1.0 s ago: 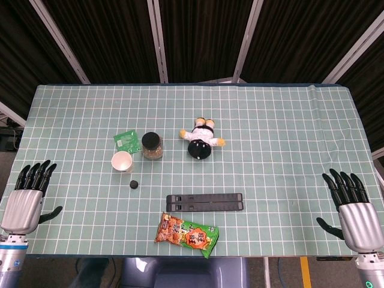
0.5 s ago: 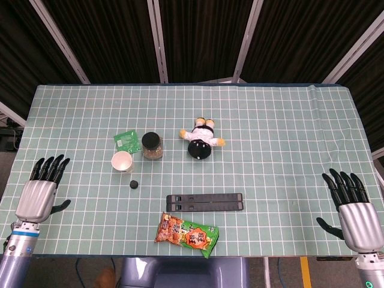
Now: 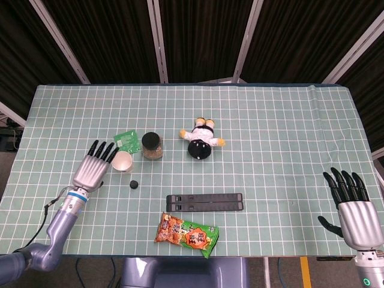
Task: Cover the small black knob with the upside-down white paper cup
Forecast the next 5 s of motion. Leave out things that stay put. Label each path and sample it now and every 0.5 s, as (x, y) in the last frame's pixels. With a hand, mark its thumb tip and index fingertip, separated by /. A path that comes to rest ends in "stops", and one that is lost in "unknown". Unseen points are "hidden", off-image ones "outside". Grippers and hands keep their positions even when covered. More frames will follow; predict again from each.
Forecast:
white paper cup: (122, 162) (122, 162) (121, 162) (116, 160) (114, 162) (110, 164) (110, 164) (109, 166) (109, 166) (107, 168) (116, 165)
left robot hand: (103, 182)/(118, 148) (120, 177)/(136, 146) (129, 178)/(145, 152) (121, 172)/(130, 155) (117, 171)/(116, 152) (114, 174)/(114, 148) (109, 177)/(121, 143) (117, 179)/(130, 155) (117, 178)/(128, 158) (114, 178)/(126, 157) (123, 174)/(126, 153)

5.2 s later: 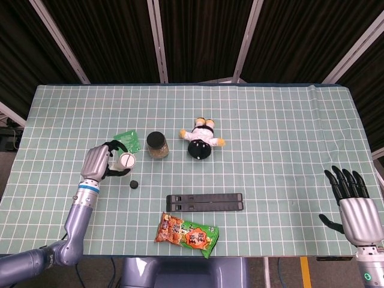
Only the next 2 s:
white paper cup: (123, 162) (135, 171) (137, 179) (133, 180) (132, 180)
left robot hand: (129, 170)/(127, 151) (135, 174)/(132, 156) (137, 183)/(135, 163) (124, 181)/(117, 147) (84, 191)/(72, 149)

